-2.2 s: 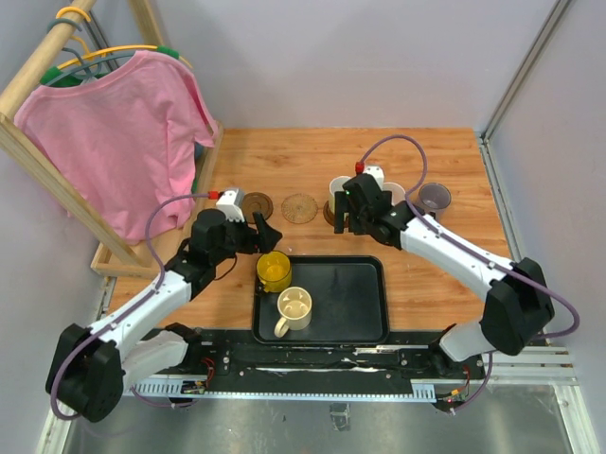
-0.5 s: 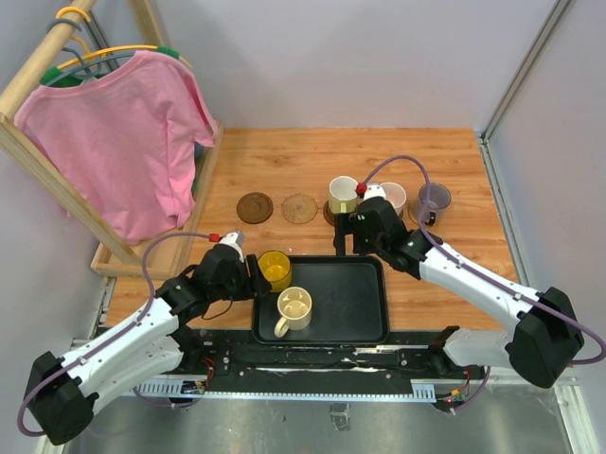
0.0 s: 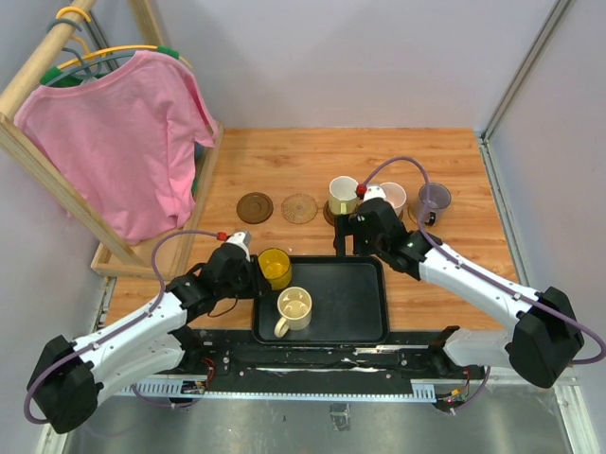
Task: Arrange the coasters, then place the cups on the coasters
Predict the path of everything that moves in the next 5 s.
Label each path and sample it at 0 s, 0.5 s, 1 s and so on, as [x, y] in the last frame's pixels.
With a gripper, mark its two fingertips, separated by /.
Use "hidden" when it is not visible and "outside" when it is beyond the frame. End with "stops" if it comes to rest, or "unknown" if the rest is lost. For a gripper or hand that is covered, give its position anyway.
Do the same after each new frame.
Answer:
yellow glass mug: [274, 270] [274, 266] [284, 242] [293, 209] [299, 193] [300, 195] stops
robot's left gripper: [263, 285]/[270, 285] [267, 283]/[271, 283] [276, 253]/[280, 254] [288, 221]/[292, 222] [287, 207]/[291, 208] [293, 205]/[297, 205] [294, 210]/[298, 210] [294, 213]/[298, 213] [292, 212]/[301, 212] [285, 207]/[306, 208] [266, 227]/[291, 231]
robot's right gripper: [335, 243]/[367, 238] [335, 245]/[367, 239] [337, 246]/[369, 240] [345, 242]/[379, 237] [352, 243]/[386, 238] [351, 243]/[385, 238] [351, 244]/[385, 238] [350, 245]/[384, 239] [349, 246]/[382, 240] [349, 246]/[382, 240] [361, 237]/[395, 234]

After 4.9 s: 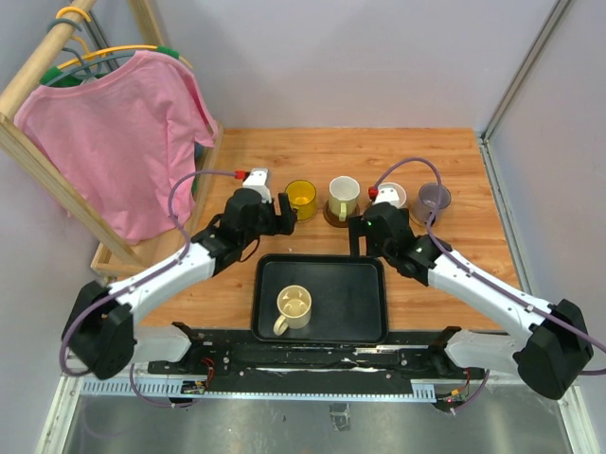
cream ceramic mug: [294, 308] [294, 308] [294, 308] [294, 308] [294, 304] [293, 270] [268, 226] [250, 200] [251, 195] stops
robot's left gripper: [270, 214]/[295, 215] [258, 254]/[283, 260] [272, 296]/[296, 306] [276, 311]/[297, 319] [287, 318]/[289, 319] [284, 294]/[287, 295] [256, 232]/[260, 232] [245, 214]/[248, 214] [252, 205]/[255, 205] stops
robot's right gripper: [354, 241]/[388, 236] [402, 227]/[437, 234] [437, 228]/[473, 243] [442, 232]/[477, 248] [440, 234]/[475, 250] [438, 236]/[472, 252] [436, 234]/[471, 250] [432, 233]/[466, 247] [427, 229]/[461, 243] stops

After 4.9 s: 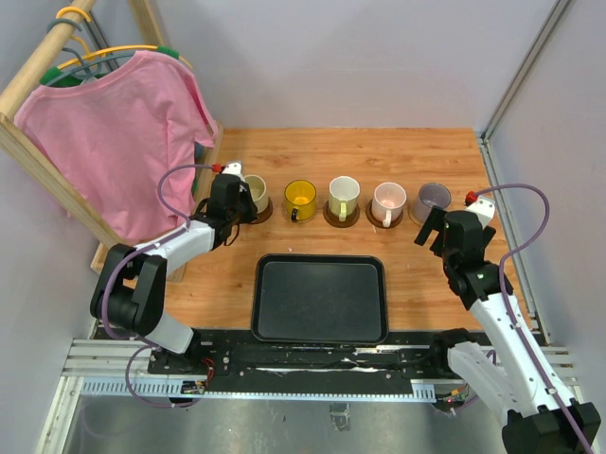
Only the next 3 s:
robot's left gripper: [252, 208]/[254, 207] [250, 212]/[253, 212] [250, 211]/[253, 211] [245, 206]/[263, 205] [237, 200]/[263, 197] [217, 199]/[248, 192] [195, 213]/[228, 203]
robot's right gripper: [427, 229]/[461, 242] [427, 229]/[461, 242] [426, 229]/[460, 242] [424, 229]/[459, 242] [424, 229]/[458, 242] [427, 228]/[462, 241] [470, 223]/[497, 249]

